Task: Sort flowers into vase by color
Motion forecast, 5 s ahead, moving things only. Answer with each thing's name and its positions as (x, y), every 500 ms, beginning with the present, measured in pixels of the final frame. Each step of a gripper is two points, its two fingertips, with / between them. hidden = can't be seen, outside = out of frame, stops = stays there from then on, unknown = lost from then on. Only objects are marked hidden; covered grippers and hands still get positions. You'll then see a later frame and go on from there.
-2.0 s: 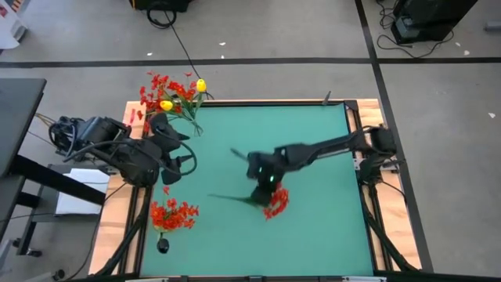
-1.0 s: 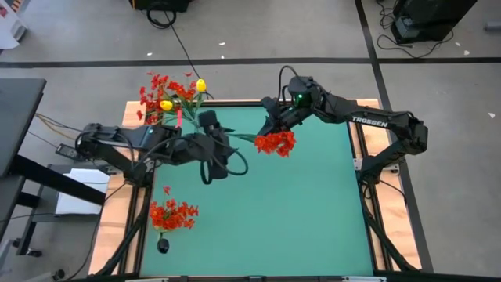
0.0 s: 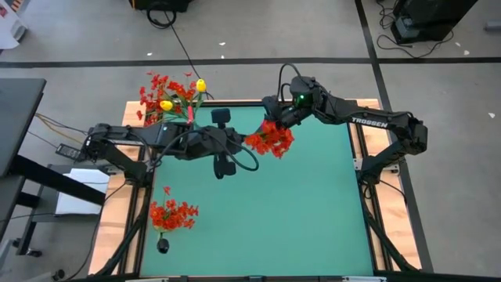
red-orange flower bunch: (264, 140) (255, 136) (240, 134) (219, 136) (181, 143) (128, 147) (112, 173) (84, 185) (99, 197) (122, 206) (135, 197)
robot's left gripper: (245, 135)/(245, 138) (236, 138)/(236, 138) (226, 134)/(226, 135) (211, 146)/(211, 146) (181, 156)/(181, 156) (141, 161)/(141, 161) (131, 185)/(130, 185) (91, 195)/(91, 195) (127, 211)/(126, 211) (133, 214)/(133, 214) (145, 207)/(144, 208)
robot's right gripper: (253, 138)/(254, 140) (255, 127)/(256, 132) (270, 112)/(271, 112) (279, 121)/(280, 116) (278, 119)/(282, 112) (277, 122)/(283, 118) (276, 135)/(281, 132) (273, 141)/(278, 139) (272, 143)/(278, 141) (271, 145)/(276, 144) (270, 147)/(275, 146)

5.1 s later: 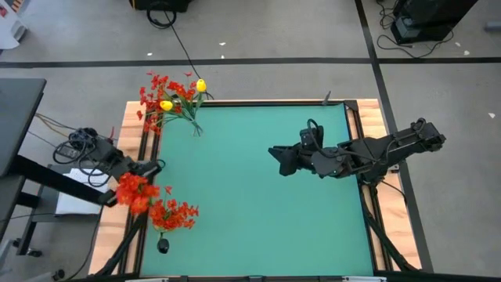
red-orange flower bunch: (138, 195) (149, 175) (157, 182) (152, 175) (139, 144) (146, 150) (154, 156) (157, 159) (155, 156) (152, 159) (130, 179)
robot's left gripper: (148, 204)/(147, 204) (150, 190)/(150, 190) (153, 198)/(153, 198) (153, 193)/(153, 193) (143, 168)/(142, 168) (155, 143)/(155, 144) (169, 178)/(169, 178) (157, 177)/(157, 177) (156, 174)/(156, 175) (156, 174)/(155, 175) (139, 193)/(139, 193)
robot's right gripper: (270, 149)/(274, 147) (272, 161)/(277, 158) (275, 164)/(280, 160) (274, 165)/(279, 161) (278, 167)/(282, 162) (284, 170)/(289, 164) (286, 163)/(291, 157) (284, 162)/(287, 158) (311, 151)/(311, 150) stops

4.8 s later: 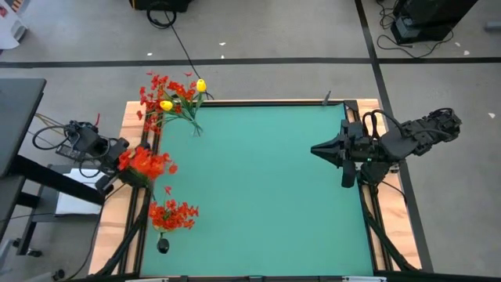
red-orange flower bunch: (147, 167) (105, 197) (130, 197) (130, 204) (140, 203) (144, 204) (147, 214) (146, 217) stops
robot's left gripper: (149, 183)/(149, 183) (121, 204)/(120, 204) (138, 208)/(138, 208) (139, 214)/(138, 214) (148, 210)/(147, 211) (152, 209)/(150, 210) (151, 210)/(144, 214) (146, 206)/(130, 215) (142, 196)/(119, 209) (157, 170)/(145, 189) (198, 167)/(195, 178)

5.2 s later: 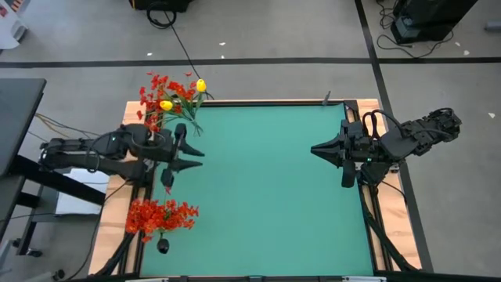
red-orange flower bunch: (146, 219) (145, 219) (143, 222) (138, 232) stops
robot's left gripper: (205, 157)/(203, 165) (182, 166)/(181, 168) (188, 168)/(188, 170) (191, 170)/(190, 173) (194, 173)/(193, 175) (195, 172)/(194, 175) (195, 173)/(195, 175) (196, 156)/(196, 158) stops
robot's right gripper: (311, 151)/(311, 149) (311, 151)/(311, 149) (311, 151)/(311, 149) (311, 151)/(311, 149) (311, 151)/(311, 149) (311, 151)/(311, 149) (311, 151)/(311, 149) (309, 138)/(309, 136) (287, 146)/(287, 145) (311, 142)/(312, 140) (318, 149)/(318, 148)

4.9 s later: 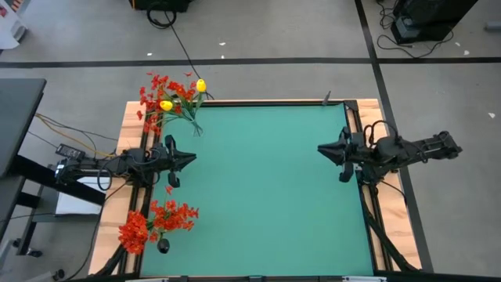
robot's right gripper: (317, 149)/(317, 147) (317, 155)/(317, 154) (318, 158)/(318, 157) (314, 163)/(314, 162) stops

